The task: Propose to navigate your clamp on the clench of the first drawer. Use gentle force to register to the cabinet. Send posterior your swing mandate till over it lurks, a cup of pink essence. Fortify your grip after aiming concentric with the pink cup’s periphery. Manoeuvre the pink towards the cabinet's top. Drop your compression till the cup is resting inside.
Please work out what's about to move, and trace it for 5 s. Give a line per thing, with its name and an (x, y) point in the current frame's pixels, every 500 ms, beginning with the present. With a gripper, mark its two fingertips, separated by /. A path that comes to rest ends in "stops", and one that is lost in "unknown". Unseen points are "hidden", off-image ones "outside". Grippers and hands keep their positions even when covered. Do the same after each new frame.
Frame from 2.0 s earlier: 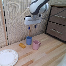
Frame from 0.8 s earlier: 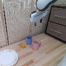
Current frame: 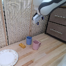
gripper: (42, 20)/(38, 24) (43, 21)/(39, 26) (45, 21)/(41, 26) (47, 18)/(43, 24) (49, 15)/(45, 21) (52, 13)/(49, 19) (54, 14)/(51, 20) (58, 14)/(55, 20) (64, 14)/(60, 20) (62, 15)/(59, 21) (62, 16)/(61, 18)

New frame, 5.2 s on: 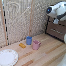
brown fabric drawer: (59, 16) (57, 18) (55, 19) stops
gripper: (61, 17)/(61, 17) (58, 18)/(57, 19) (53, 20)/(53, 21) (53, 18)/(52, 20) (53, 13)/(50, 19) (52, 15)/(49, 21) (52, 19)/(47, 24) (51, 23)/(46, 28) (49, 27)/(43, 31) (45, 31)/(39, 33) (42, 35)/(37, 37)

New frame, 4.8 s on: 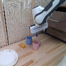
pink mug: (36, 45) (36, 45) (36, 45) (36, 45) (35, 45) (35, 45) (36, 45) (36, 43) (37, 38) (39, 31) (40, 27)
gripper: (43, 33)/(37, 35) (42, 37)/(37, 39) (41, 37)/(37, 40) (39, 40)/(35, 43) (38, 42)/(34, 44) (38, 42)/(35, 44) (38, 43)/(37, 44) (39, 41)/(38, 41) (39, 36)/(39, 36) (43, 30)/(42, 30) (43, 26)/(43, 26)

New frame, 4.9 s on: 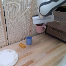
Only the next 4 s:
pink mug: (40, 28) (40, 23) (40, 18) (40, 12) (45, 6) (50, 0) hidden (58, 0) (59, 3)
gripper: (43, 27)/(43, 27) (44, 25)/(44, 25) (44, 19)/(44, 19) (44, 13)/(43, 13) (46, 5)/(45, 5) outside outside outside (63, 2)/(63, 2)

